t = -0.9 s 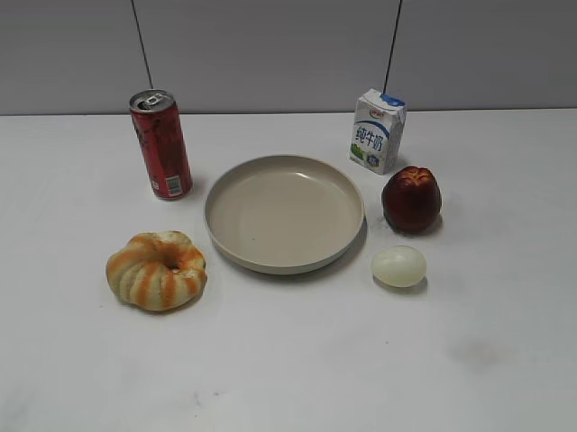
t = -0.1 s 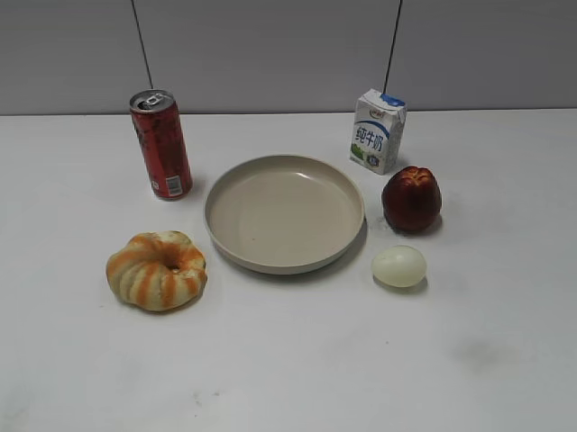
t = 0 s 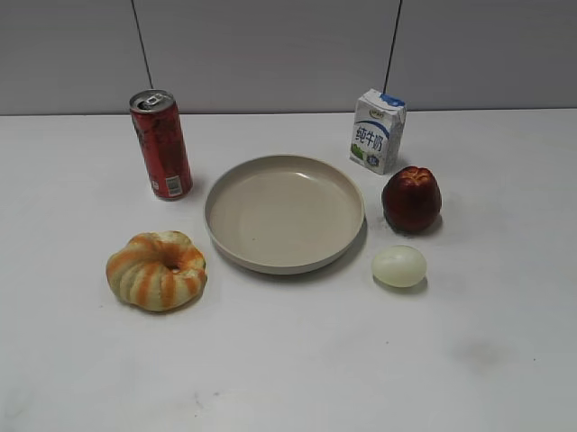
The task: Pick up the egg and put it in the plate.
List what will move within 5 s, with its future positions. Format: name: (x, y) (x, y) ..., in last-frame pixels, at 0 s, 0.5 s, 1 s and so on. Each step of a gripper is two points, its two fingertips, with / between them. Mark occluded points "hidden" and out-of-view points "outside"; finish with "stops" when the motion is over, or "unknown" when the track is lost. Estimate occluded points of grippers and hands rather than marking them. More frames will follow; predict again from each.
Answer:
pale egg: (398, 266) (398, 266) (398, 266) (399, 267) (400, 267) hidden hidden hidden (289, 230) stops
robot's right gripper: outside outside (515, 174)/outside (393, 247)/(433, 215) (387, 278)/(411, 240) (387, 292)/(406, 258) (385, 269)/(403, 242) (287, 196)/(311, 177) (273, 241)/(303, 216) (298, 158)/(337, 128) (489, 79)/(557, 60)

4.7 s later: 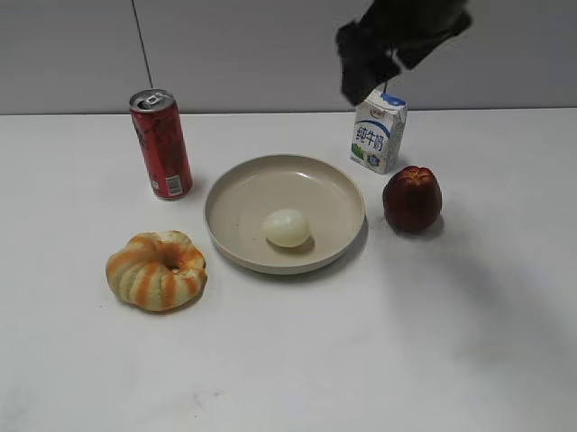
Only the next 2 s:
robot's right gripper: (345, 100)/(394, 70) (565, 149)/outside outside outside outside

